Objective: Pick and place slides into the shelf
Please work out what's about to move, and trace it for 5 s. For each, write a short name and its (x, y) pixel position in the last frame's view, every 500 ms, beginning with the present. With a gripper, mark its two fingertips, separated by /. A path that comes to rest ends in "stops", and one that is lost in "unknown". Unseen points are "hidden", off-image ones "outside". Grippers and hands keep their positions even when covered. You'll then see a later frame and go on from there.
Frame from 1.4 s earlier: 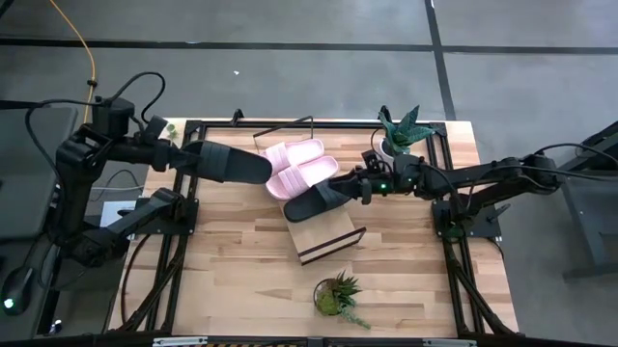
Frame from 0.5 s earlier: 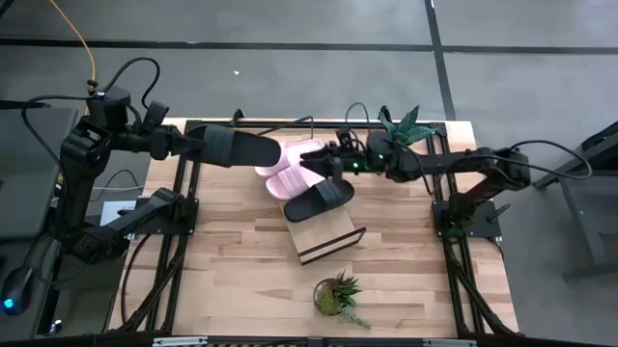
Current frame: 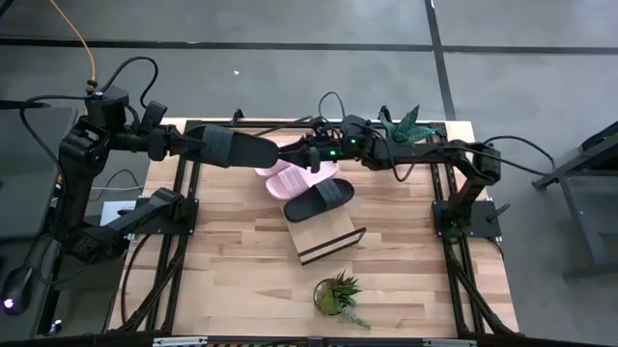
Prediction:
black slide sandal: (231, 147) (231, 146) (232, 145) (241, 143) (256, 139) (275, 132) (306, 105) (301, 86) (295, 79) (287, 80) (285, 81)
robot's left gripper: (207, 144)/(207, 144) (208, 144)/(208, 144) (208, 144)/(208, 144) (215, 144)/(215, 144) (224, 134)/(224, 135) (220, 121)/(222, 125) (248, 113)/(250, 118) (287, 111)/(288, 118) (302, 113)/(302, 121) (301, 108)/(301, 117) (301, 103)/(301, 112)
robot's right gripper: (279, 157)/(279, 152) (276, 153)/(278, 147) (277, 153)/(278, 147) (277, 152)/(278, 149) (280, 146)/(280, 145) (313, 139)/(314, 138) (347, 120)/(349, 119) (352, 106)/(352, 104) (344, 109)/(344, 107) (335, 112)/(335, 111) (334, 115)/(334, 113)

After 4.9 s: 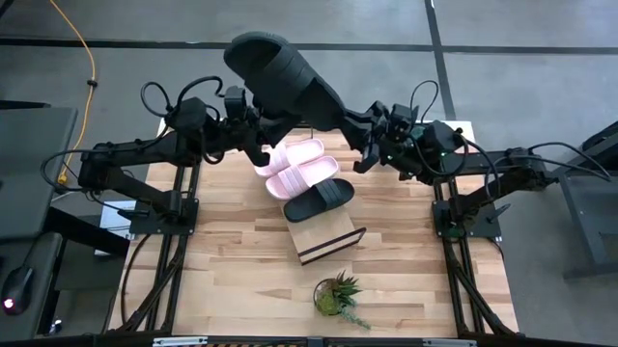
black slide sandal: (285, 81) (284, 83) (282, 85) (281, 88) (282, 88) (290, 109) (302, 143) (313, 167) (318, 177) stops
robot's left gripper: (301, 104)/(302, 113) (305, 106)/(305, 115) (304, 107)/(304, 112) (304, 107)/(304, 110) (304, 107)/(304, 111) (307, 131)/(307, 134) (295, 160)/(295, 163) (301, 184)/(301, 187) (304, 193)/(304, 195) stops
robot's right gripper: (334, 114)/(335, 113) (332, 117)/(332, 115) (332, 117)/(332, 115) (332, 117)/(332, 115) (335, 117)/(336, 111) (373, 110)/(375, 101) (362, 139)/(362, 129) (348, 151)/(346, 137) (334, 155)/(334, 141) (331, 153)/(331, 145) (331, 150)/(331, 148)

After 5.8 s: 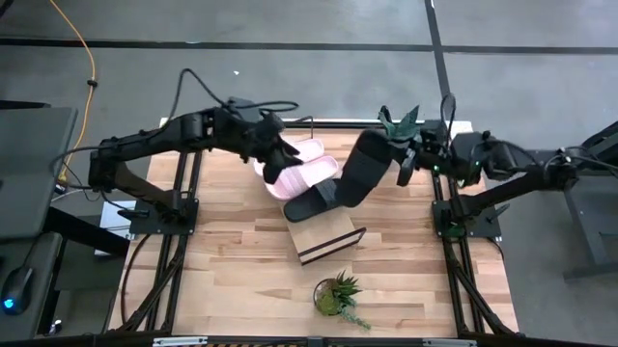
black slide sandal: (364, 168) (357, 184) (352, 192) (347, 200) (342, 208) (338, 216) (336, 222) (336, 223) (335, 226) stops
robot's left gripper: (300, 156)/(303, 164) (269, 142)/(271, 149) (259, 144)/(260, 150) (256, 148)/(258, 154) stops
robot's right gripper: (379, 140)/(379, 140) (381, 160)/(381, 160) (385, 174)/(386, 174) (376, 185)/(376, 185) (372, 195)/(372, 196) (367, 202)/(367, 202) (364, 207)/(364, 207) (363, 208)/(364, 208) (360, 209)/(362, 210) stops

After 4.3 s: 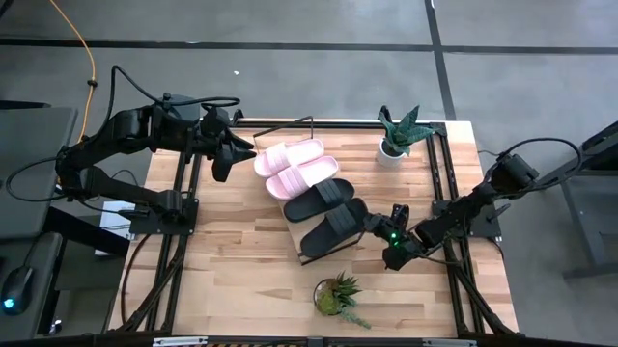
robot's right gripper: (358, 210)/(360, 211) (358, 214)/(360, 215) (359, 211)/(362, 213) (370, 203)/(374, 206) (373, 203)/(377, 203) (369, 208)/(372, 208) (358, 214)/(361, 213) (352, 218)/(355, 216) (348, 220)/(351, 218) (345, 218)/(346, 217) (345, 213)/(345, 213)

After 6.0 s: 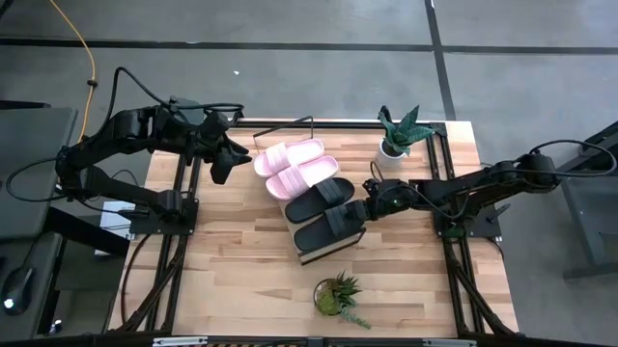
robot's right gripper: (345, 216)/(345, 216) (345, 219)/(345, 219) (344, 219)/(345, 219) (344, 216)/(347, 216) (344, 217)/(348, 217) (344, 215)/(348, 215) (352, 209)/(355, 209) (358, 189)/(359, 190) (359, 187)/(359, 187) (354, 186)/(354, 186) (351, 190)/(351, 190)

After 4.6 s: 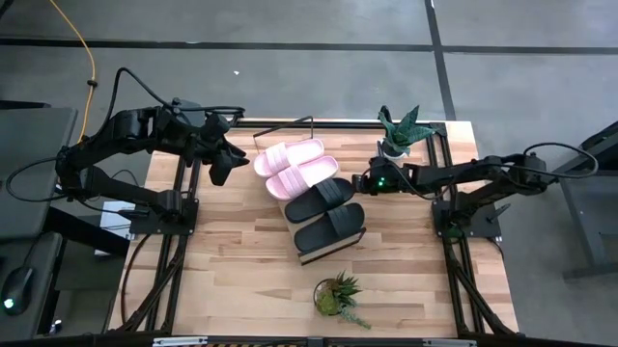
robot's left gripper: (245, 155)/(248, 161) (245, 155)/(248, 161) (245, 155)/(248, 161) (245, 155)/(248, 162) (245, 156)/(248, 162) (231, 138)/(232, 146) (249, 155)/(249, 157) (251, 172)/(251, 172) (244, 183)/(244, 183) stops
robot's right gripper: (352, 185)/(352, 185) (349, 191)/(349, 191) (356, 195)/(356, 195) (355, 207)/(355, 207) (356, 196)/(356, 196) (369, 183)/(369, 182) (372, 189)/(372, 189) (375, 183)/(375, 183) (375, 182)/(375, 182) (375, 180)/(375, 180) (376, 177)/(376, 177)

